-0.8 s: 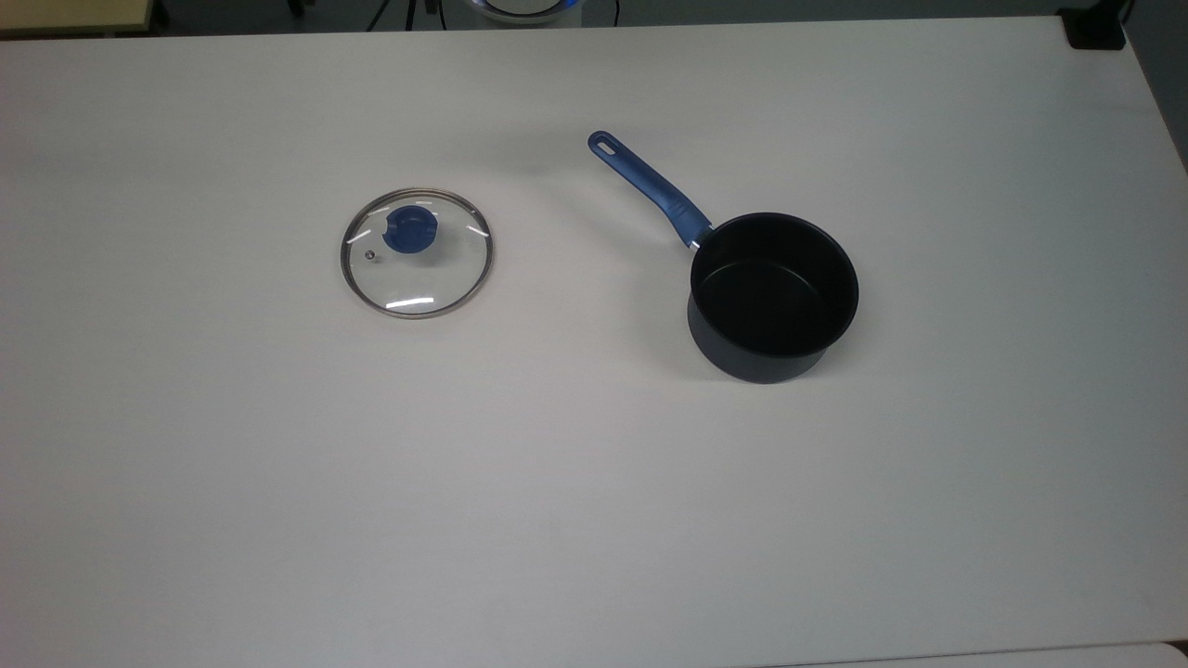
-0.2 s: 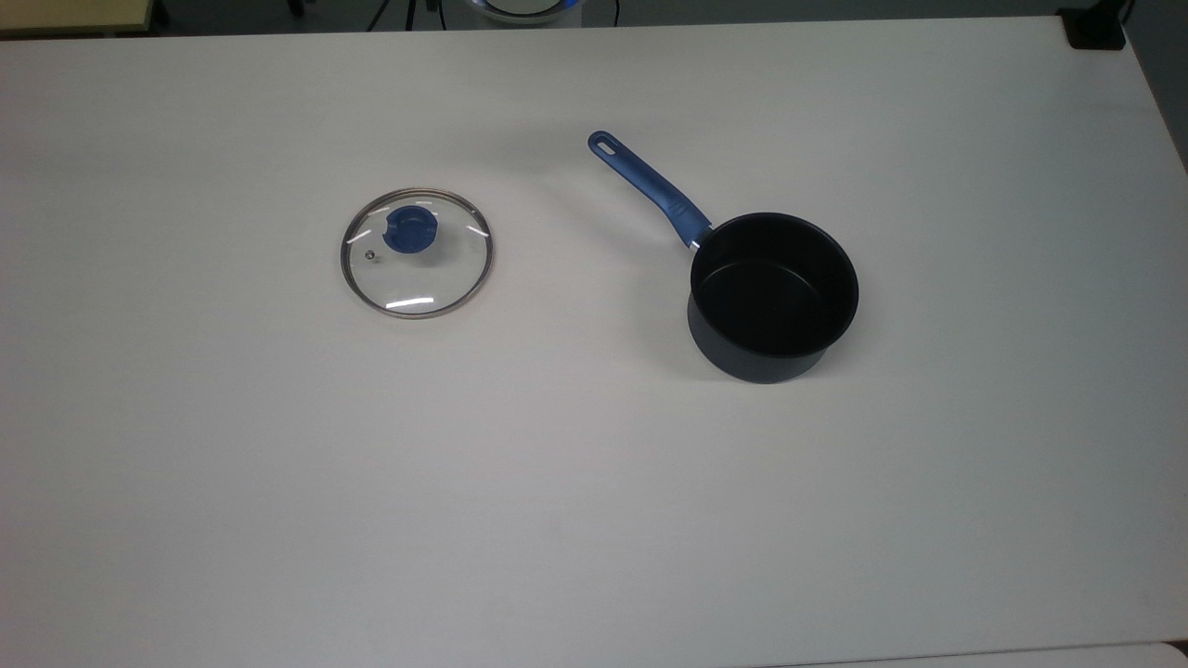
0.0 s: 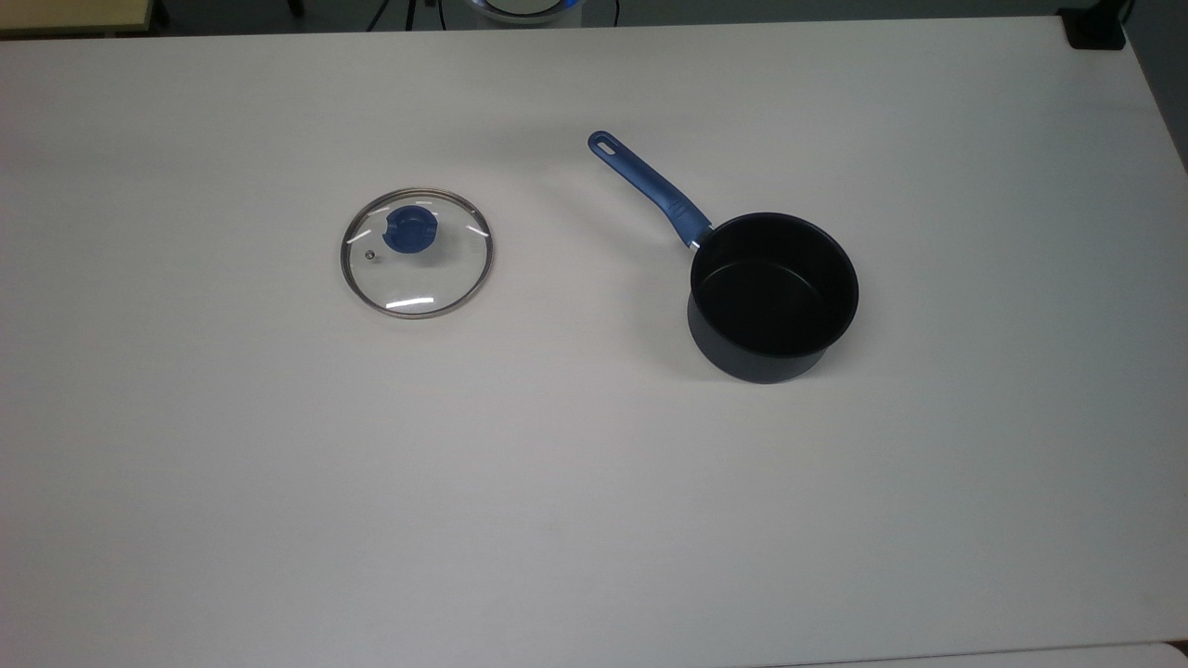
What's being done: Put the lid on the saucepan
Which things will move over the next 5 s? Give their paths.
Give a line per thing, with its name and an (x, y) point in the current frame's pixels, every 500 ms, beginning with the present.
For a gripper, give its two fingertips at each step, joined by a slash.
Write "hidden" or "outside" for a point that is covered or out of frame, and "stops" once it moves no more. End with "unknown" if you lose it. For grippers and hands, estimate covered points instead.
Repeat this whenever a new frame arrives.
glass lid with blue knob: (416, 250) (416, 250) (416, 250) (418, 250) (424, 253) (450, 237) (556, 216) (695, 241) (769, 271) (784, 274) (785, 279)
black two-finger gripper: outside (286, 85)/(393, 74) (318, 148)/(417, 144) (365, 215)/(454, 221) (392, 243)/(457, 251) (422, 234)/(473, 241) (528, 213)/(582, 222) (669, 234)/(726, 244) (744, 261)/(805, 271) (758, 265)/(818, 274) (739, 262)/(836, 279)

